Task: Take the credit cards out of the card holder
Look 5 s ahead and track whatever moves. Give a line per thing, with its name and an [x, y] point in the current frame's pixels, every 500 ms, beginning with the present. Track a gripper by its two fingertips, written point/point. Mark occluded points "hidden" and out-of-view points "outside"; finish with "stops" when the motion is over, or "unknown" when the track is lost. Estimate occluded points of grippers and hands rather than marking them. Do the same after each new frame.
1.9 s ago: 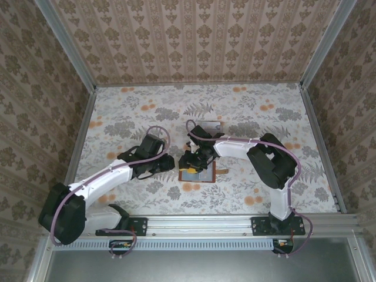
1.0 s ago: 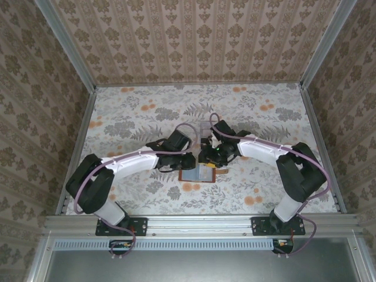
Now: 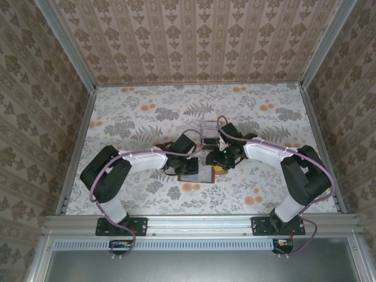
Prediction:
pale pink credit card: [205, 172] [205, 172] [205, 172] [203, 172] [203, 172] [202, 171] [201, 171] [201, 171] [201, 171] [201, 171] [196, 170]
robot's left gripper: [196, 172]/[196, 172] [199, 166]/[202, 166] [200, 169]/[202, 168] [198, 169]/[201, 169] [197, 169]/[200, 169] [195, 169]/[197, 169] [195, 163]/[199, 163] [194, 167]/[198, 166] [194, 169]/[198, 168] [195, 169]/[196, 169] [189, 168]/[190, 168]

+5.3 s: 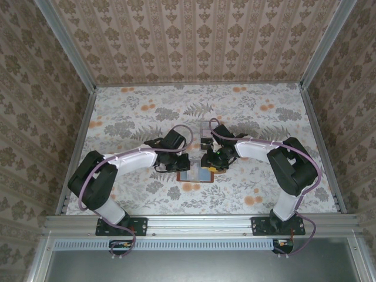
pale pink credit card: [193, 170] [193, 170] [193, 170] [194, 170] [194, 170] [196, 171] [198, 171] [197, 169] [195, 160] [199, 142] [205, 134]
robot's left gripper: [187, 168]/[188, 168] [187, 166]/[189, 166] [188, 167]/[192, 167] [188, 170]/[193, 170] [188, 170]/[195, 169] [187, 170]/[194, 169] [193, 169]/[197, 169] [195, 166]/[195, 166] [191, 160]/[191, 160] [200, 138]/[200, 138] [207, 129]/[207, 129]
robot's right gripper: [202, 167]/[208, 169] [202, 167]/[208, 169] [202, 167]/[208, 169] [202, 167]/[208, 169] [203, 168]/[207, 169] [203, 168]/[207, 169] [202, 168]/[206, 169] [202, 168]/[206, 169] [205, 161]/[211, 163] [220, 153]/[225, 155] [228, 150]/[233, 152]

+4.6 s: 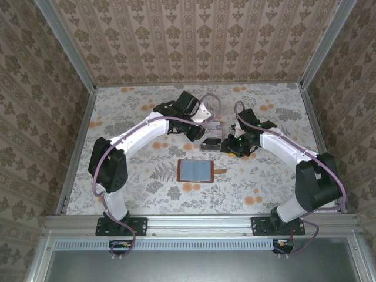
pale pink credit card: [200, 139] [206, 132] [213, 126] [214, 124] [213, 124] stops
robot's left gripper: [202, 135]/[202, 135] [208, 130]/[208, 130] [210, 123]/[210, 123] [214, 120]/[214, 120] [215, 121]/[215, 121] [212, 124]/[212, 124] [211, 124]/[211, 125] [211, 118]/[211, 124] [196, 119]/[201, 137] [141, 128]/[158, 139] [109, 138]/[130, 138]
robot's right gripper: [222, 152]/[228, 154] [228, 150]/[234, 153] [229, 150]/[235, 152] [230, 151]/[236, 153] [231, 152]/[237, 155] [232, 153]/[237, 155] [232, 154]/[237, 156] [231, 154]/[237, 156] [232, 144]/[251, 149] [247, 133]/[268, 134] [251, 132]/[271, 132]

